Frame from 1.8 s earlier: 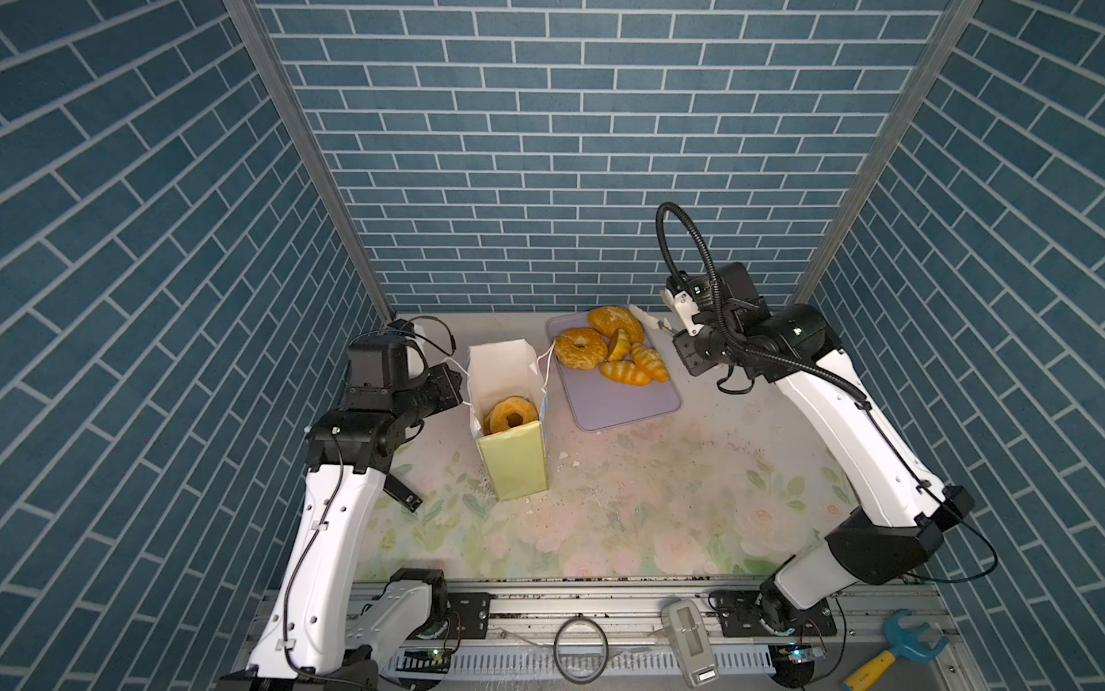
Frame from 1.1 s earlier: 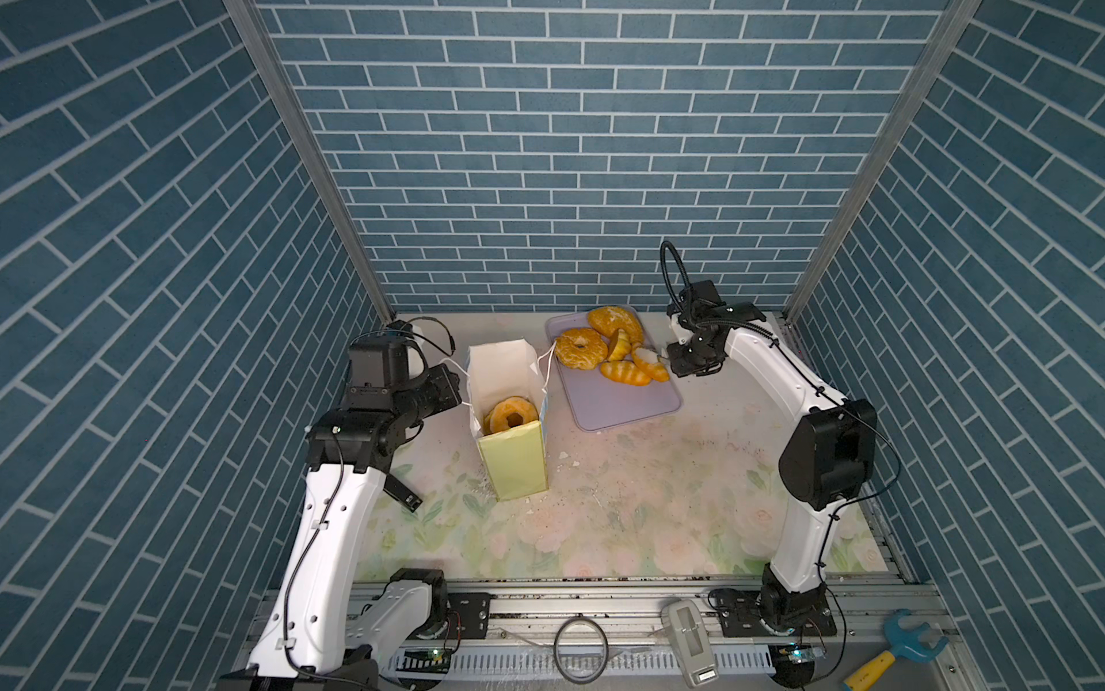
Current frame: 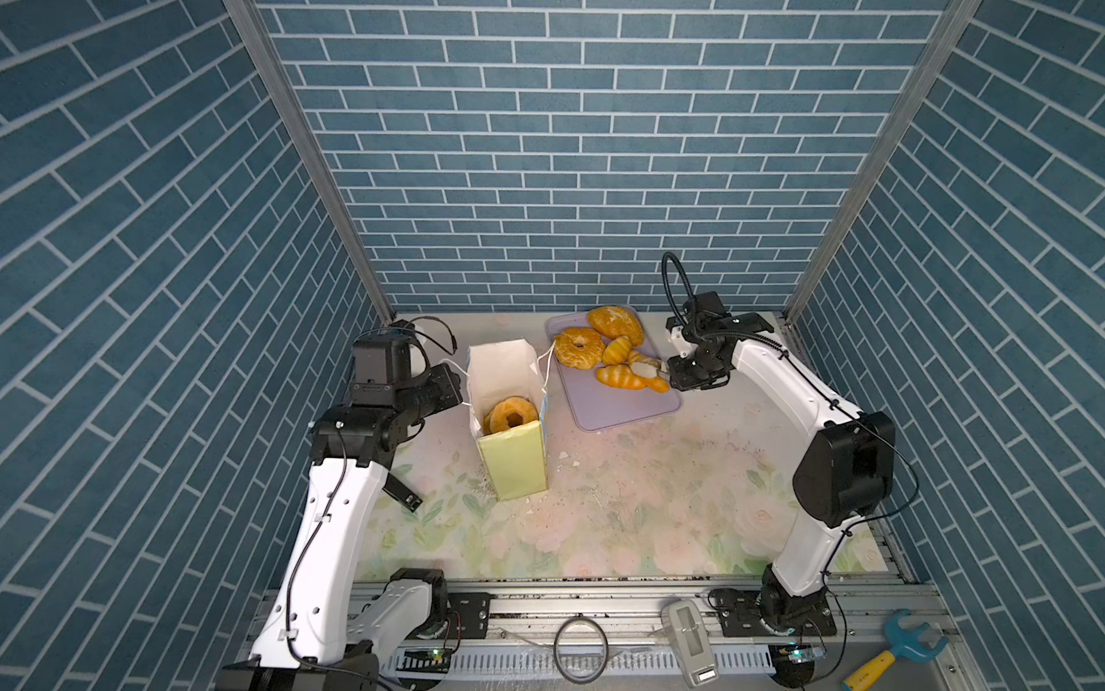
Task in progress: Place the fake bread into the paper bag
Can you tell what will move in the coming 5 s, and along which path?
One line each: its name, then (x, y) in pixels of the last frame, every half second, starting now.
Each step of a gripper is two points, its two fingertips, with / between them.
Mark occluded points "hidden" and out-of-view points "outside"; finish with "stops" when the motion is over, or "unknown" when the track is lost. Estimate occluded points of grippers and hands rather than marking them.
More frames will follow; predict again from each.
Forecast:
striped croissant roll: (649, 371) (641, 361) (582, 302) (511, 325) (498, 356) (499, 412) stops
robot's left gripper: (453, 380)/(459, 378) (453, 381)/(459, 379) (453, 381)/(459, 379) (431, 370)/(456, 362) (421, 369)/(450, 360) (431, 376)/(459, 367) (445, 380)/(467, 373) (453, 379)/(463, 375) stops
robot's right gripper: (671, 385)/(683, 381) (670, 382)/(682, 378) (642, 342)/(654, 334) (560, 361)/(570, 349) (555, 397)/(568, 383) (555, 377)/(572, 358) (610, 333)/(630, 318) (659, 348)/(679, 340) (638, 365)/(657, 358) (641, 368)/(655, 363) (653, 372)/(665, 368)

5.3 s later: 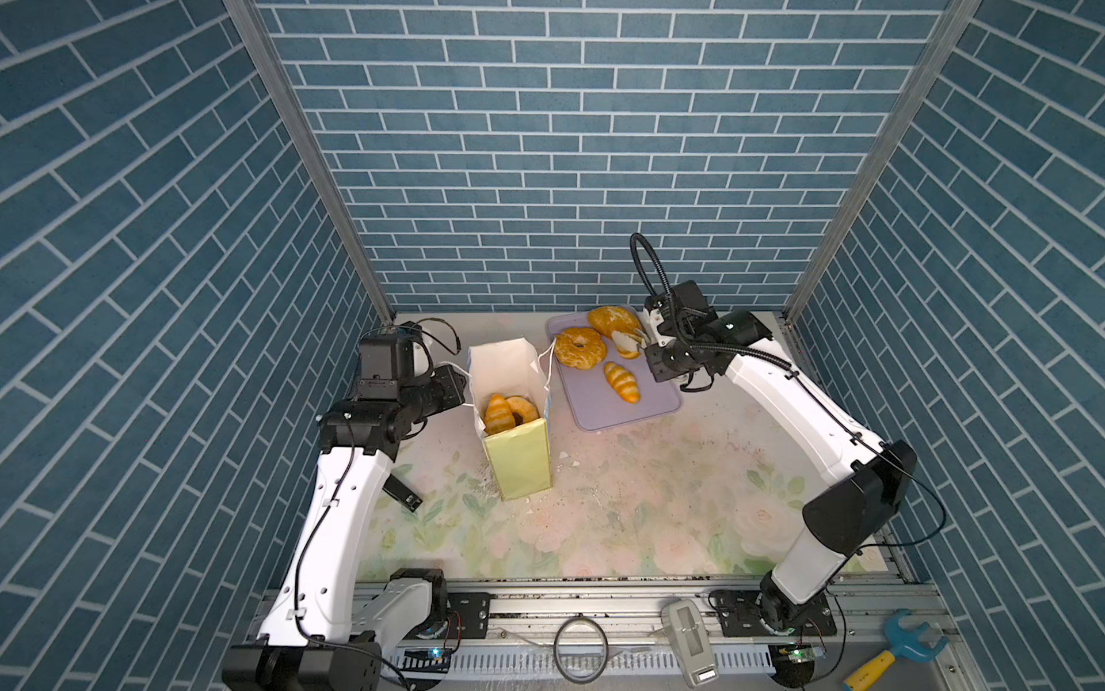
small crescent bread: (627, 344) (601, 305) (552, 335) (508, 380) (512, 394) (513, 409) hidden hidden hidden hidden hidden
robot's right gripper: (653, 365)/(665, 361) (651, 340)/(663, 334) (600, 346)/(610, 336) (563, 396)/(570, 384) (559, 395)/(572, 372) (576, 374)/(592, 352) (676, 364)/(697, 352) (665, 383)/(683, 377) (649, 387)/(666, 381) (639, 395)/(652, 390) (646, 387)/(656, 383)

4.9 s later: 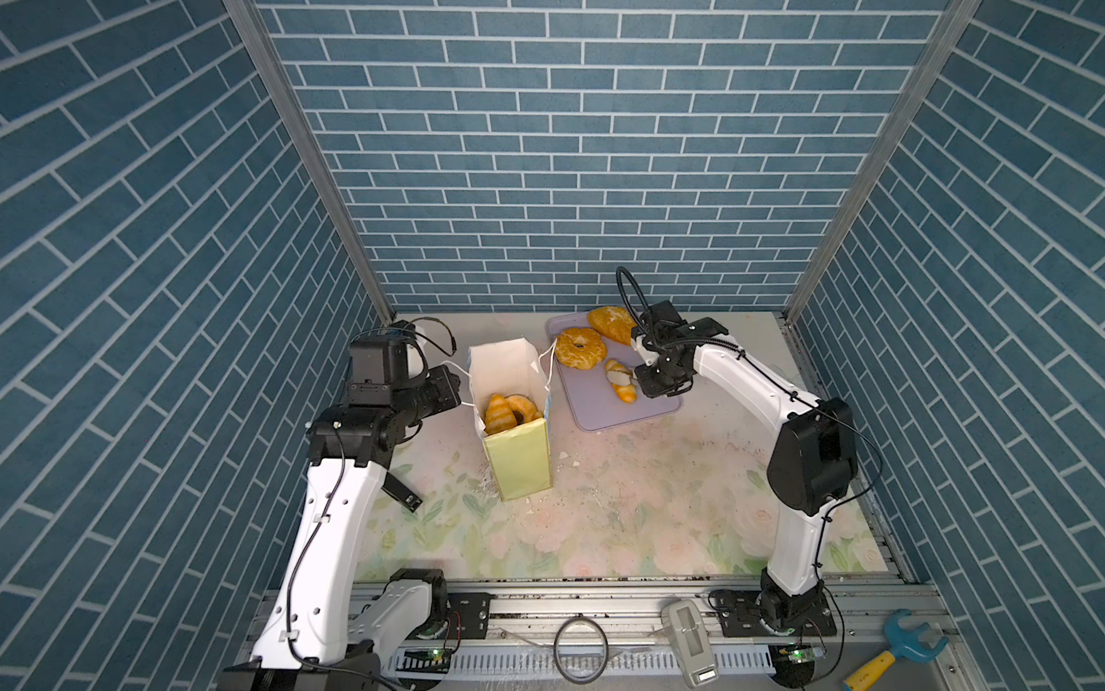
striped croissant roll: (620, 380) (629, 354) (635, 350) (632, 327) (570, 303) (512, 343) (510, 387) (512, 415) stops
robot's right gripper: (644, 391)/(654, 387) (658, 373)/(669, 369) (666, 370)/(677, 366) (676, 359)/(687, 354) (630, 335)/(642, 327) (566, 376)/(577, 363) (561, 405)/(574, 387) (561, 385)/(578, 364) (655, 313)/(678, 300) (651, 346)/(670, 342) (620, 358)/(638, 357)

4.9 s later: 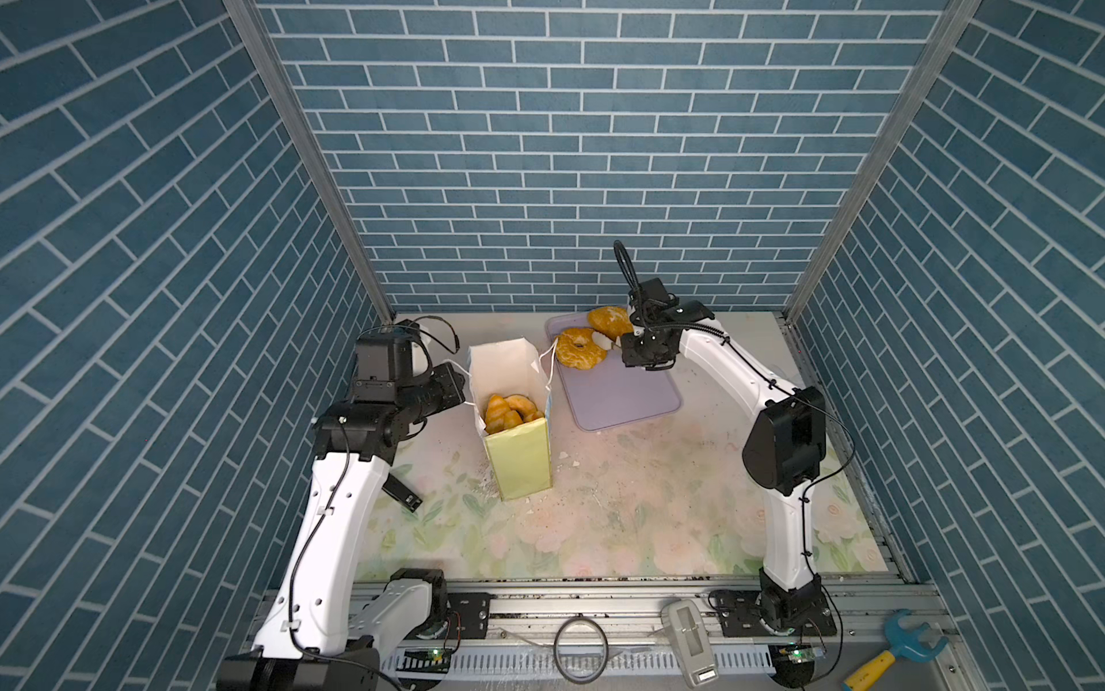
twisted ring bread: (580, 347) (580, 347) (584, 353) (598, 370) (607, 381) (604, 378) (606, 378) (611, 378) (614, 377) (616, 377) (606, 321)
robot's right gripper: (624, 358)/(642, 357) (607, 360)/(624, 359) (607, 364)/(618, 364) (640, 388)/(652, 386) (640, 394)/(656, 391) (638, 395)/(651, 393) (643, 388)/(654, 386) (652, 377)/(664, 375) (659, 382)/(670, 379) (658, 390)/(668, 387) (657, 349)/(668, 346)

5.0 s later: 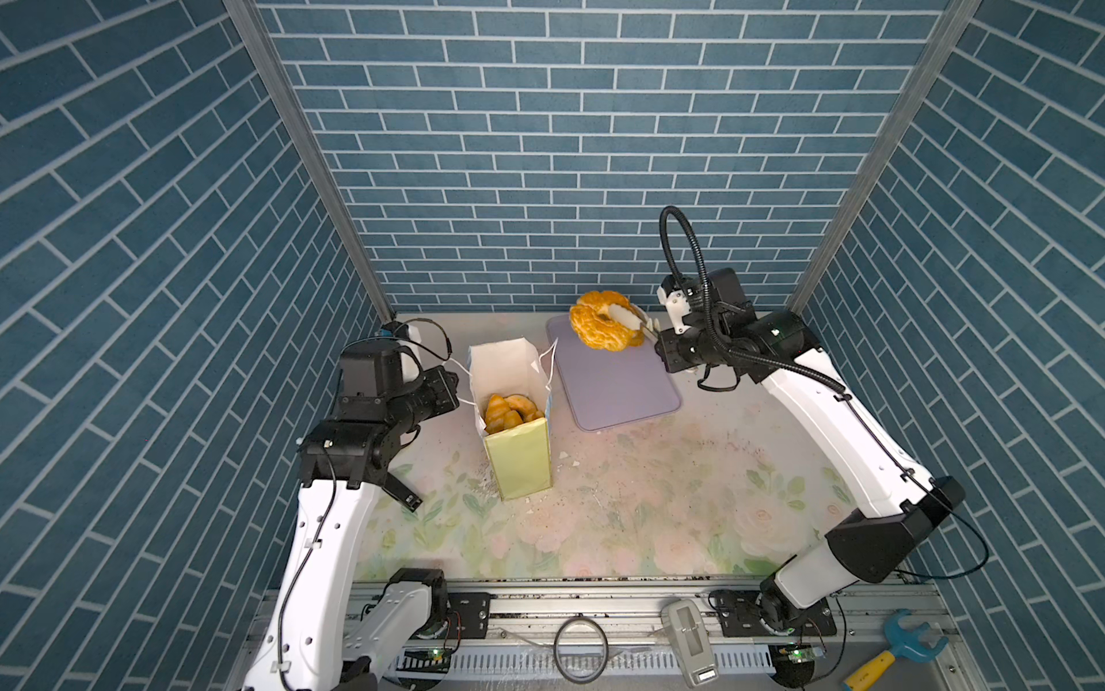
twisted ring bread: (606, 321) (527, 304) (509, 352) (506, 357) (511, 343) (517, 379) (523, 390) stops
robot's right gripper: (657, 349)/(668, 346) (608, 336)/(619, 327) (575, 375)/(582, 362) (578, 371)/(584, 357) (582, 362)/(589, 349) (571, 379)/(578, 357) (566, 365)/(578, 341) (644, 321)/(662, 308) (662, 341)/(679, 333) (646, 351)/(661, 344) (642, 368)/(654, 362)

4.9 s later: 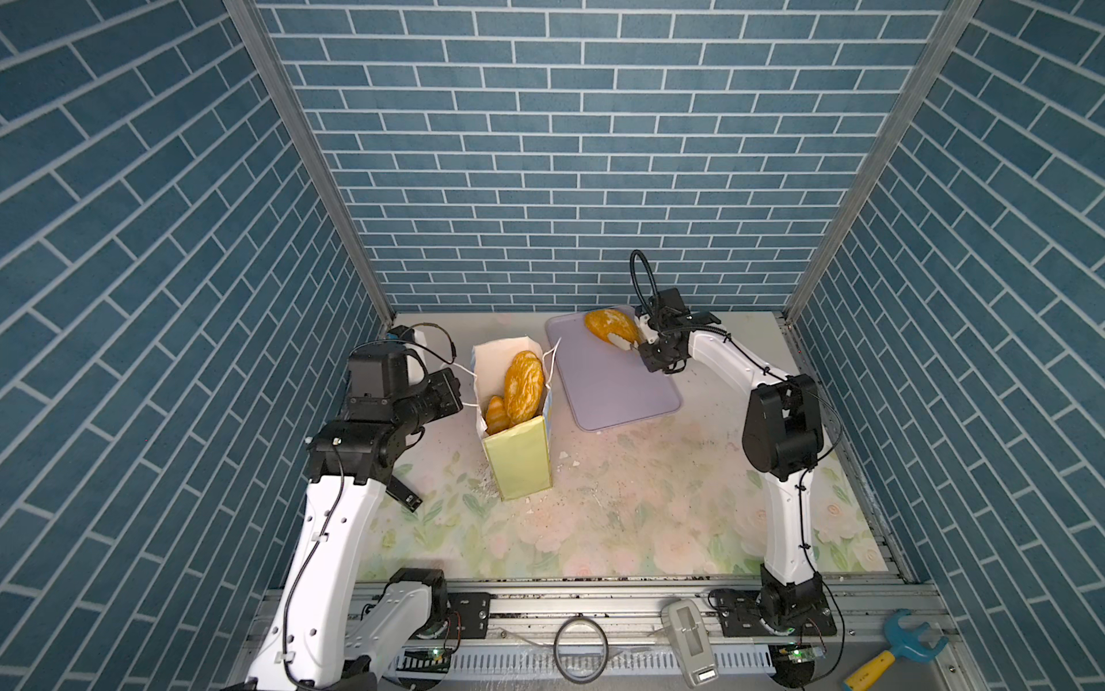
oval bread loaf: (611, 326) (599, 345) (598, 343) (601, 347) (609, 359) (618, 371) (625, 371) (629, 353) (634, 335) (604, 303) (543, 306)
robot's right gripper: (644, 362)/(656, 356) (637, 364)/(653, 356) (621, 367)/(638, 358) (625, 369)/(638, 363) (646, 382)/(659, 375) (647, 384)/(665, 376) (638, 390)/(657, 382) (642, 388)/(657, 381) (668, 355)/(684, 350) (646, 342)/(664, 332) (600, 347)/(617, 336)

